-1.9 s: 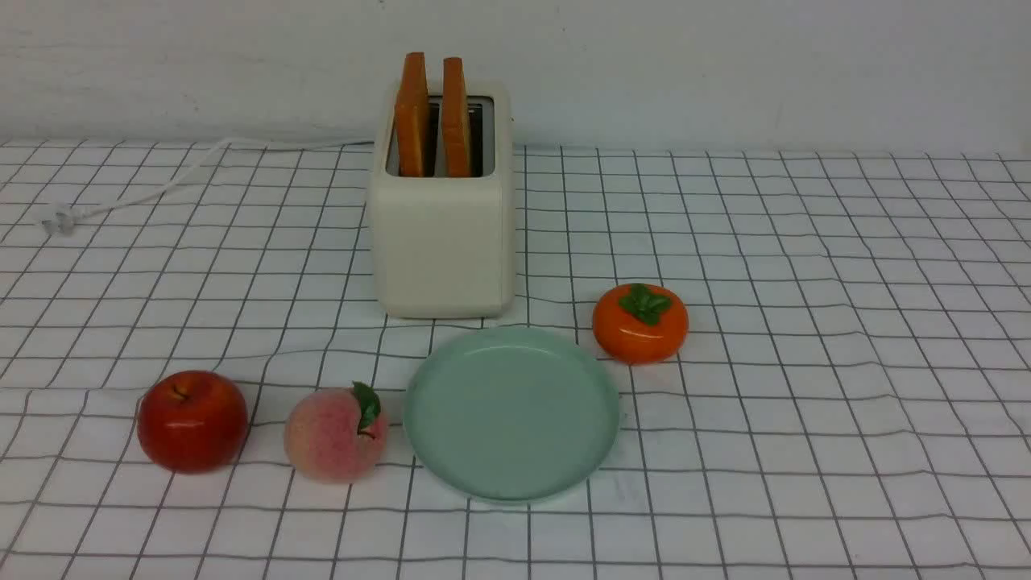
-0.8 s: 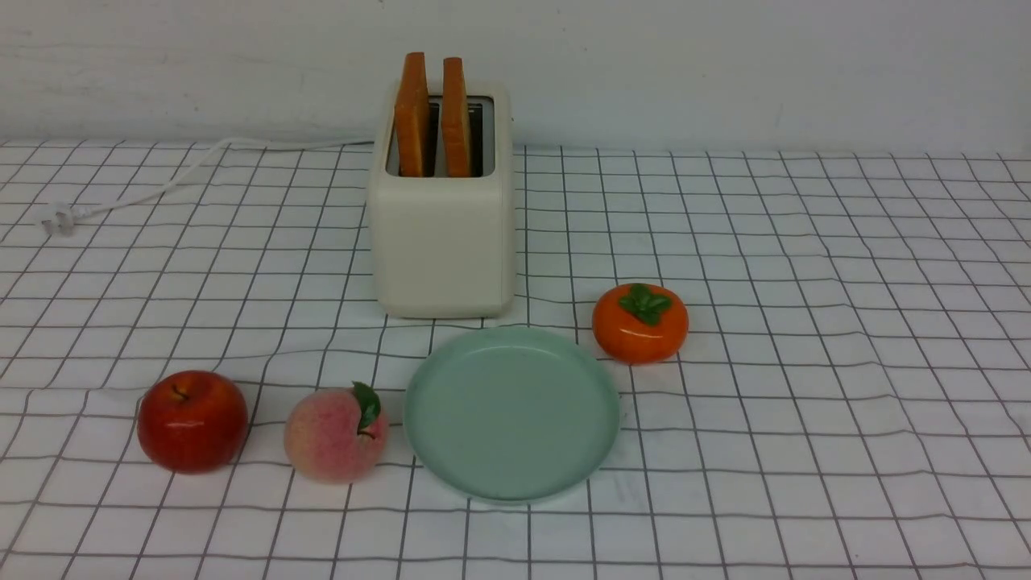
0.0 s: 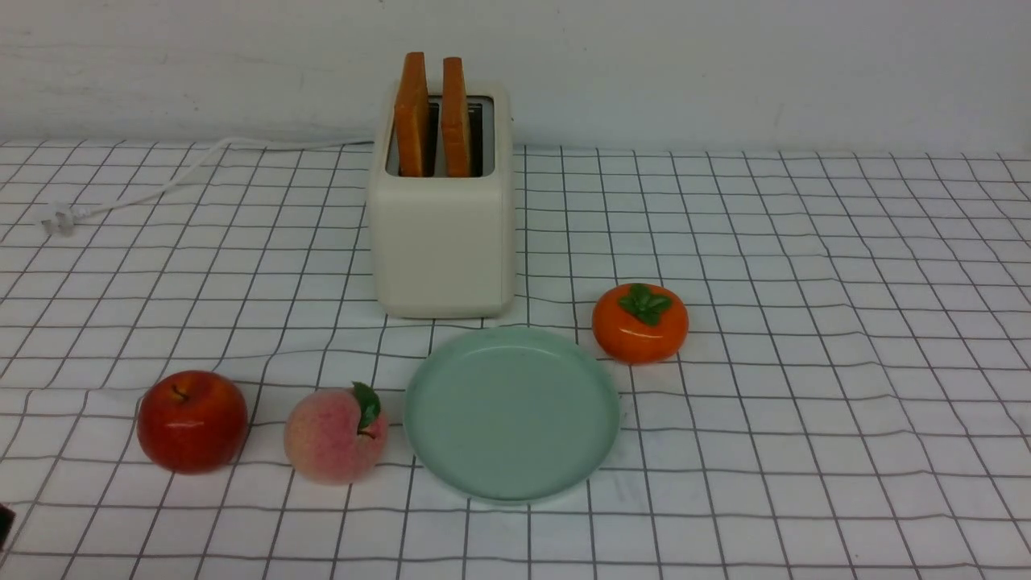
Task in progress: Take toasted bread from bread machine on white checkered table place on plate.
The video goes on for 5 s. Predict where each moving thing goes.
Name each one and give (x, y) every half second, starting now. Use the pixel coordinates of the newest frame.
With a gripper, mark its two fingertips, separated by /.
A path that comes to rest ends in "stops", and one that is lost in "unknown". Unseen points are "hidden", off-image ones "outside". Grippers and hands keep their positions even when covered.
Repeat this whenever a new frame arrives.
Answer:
toasted bread slice: (412, 124) (412, 124) (412, 124) (412, 124) (412, 124) (414, 123) (415, 111) (470, 59) (512, 247) (535, 411) (517, 417)
robot's left gripper: outside/(1, 524) outside (105, 248)/(105, 248) (353, 93)/(353, 93) (392, 94)/(442, 98) (402, 90)/(439, 93) (413, 83)/(424, 83) outside (491, 269)/(502, 268) (520, 336)/(529, 333) (472, 325)/(529, 320)

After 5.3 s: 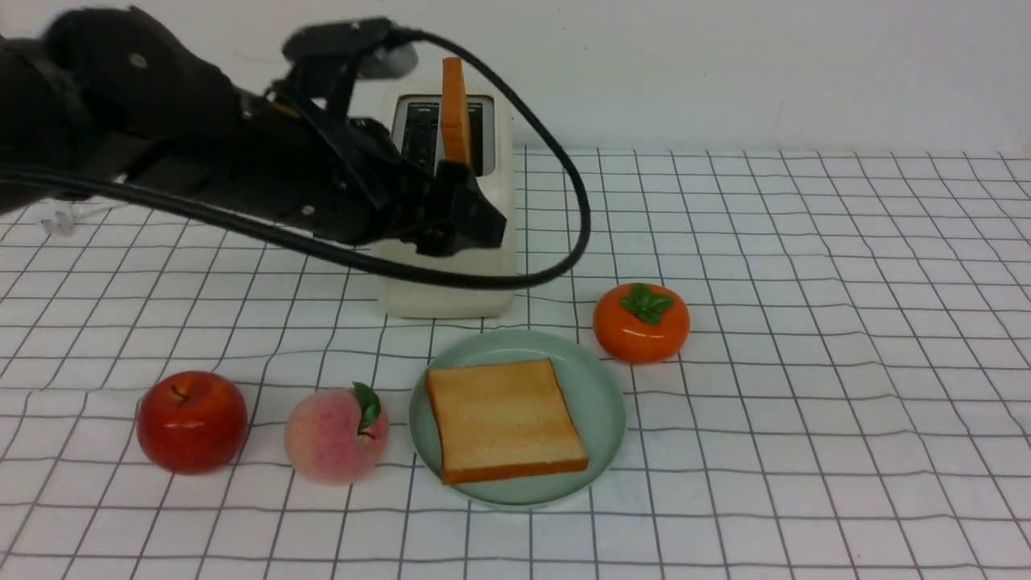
toasted bread slice: (456, 127) (456, 127) (456, 127) (456, 127) (456, 126) (456, 124) (446, 71) (602, 53) (515, 349) (479, 414) (487, 425)
robot's left gripper: (425, 222)/(500, 233) (257, 92)/(257, 92) (31, 365)/(31, 365) (34, 381)/(34, 381) (41, 389)/(41, 389) (42, 391)/(42, 391) (42, 391)/(42, 391) (62, 444)/(62, 444) (70, 472)/(70, 472) (73, 484)/(73, 484) (73, 485)/(73, 485)
robot's right gripper: outside (973, 262)/(979, 261) (569, 219)/(575, 217) (421, 124)/(474, 117) (434, 115)/(470, 112) (440, 106)/(462, 103) (440, 44)/(453, 43) outside (522, 313)/(533, 311) (499, 332)/(508, 335) (535, 301)/(575, 305)

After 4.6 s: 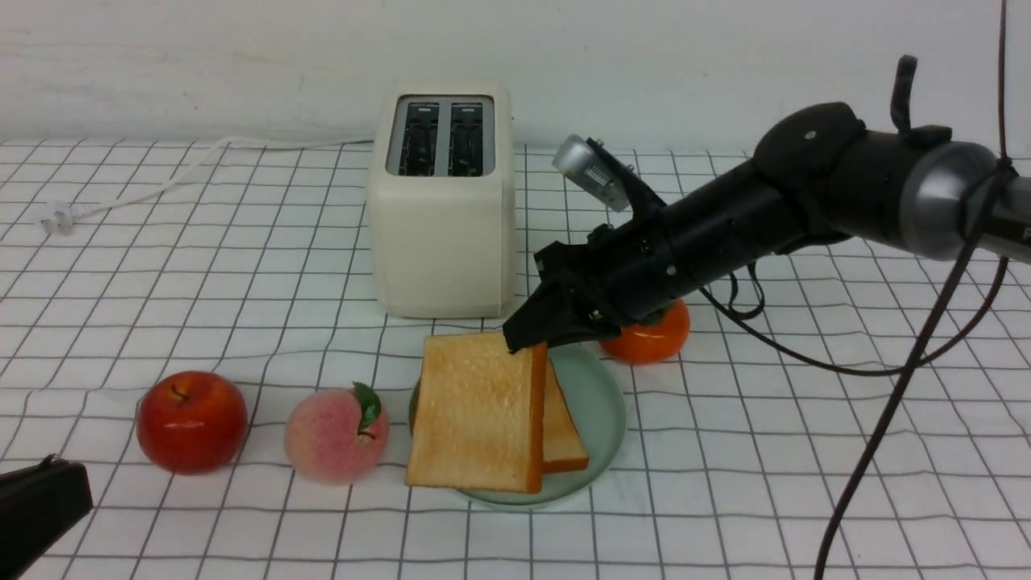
toasted bread slice: (478, 412) (489, 429) (498, 441) stops
robot's left gripper: (73, 484)/(73, 484) (73, 485)/(73, 485) outside (42, 569)/(42, 569) outside outside outside outside outside outside outside
robot's right gripper: (507, 336)/(515, 339) (554, 263)/(596, 265) (899, 246)/(900, 246) outside outside outside outside stops

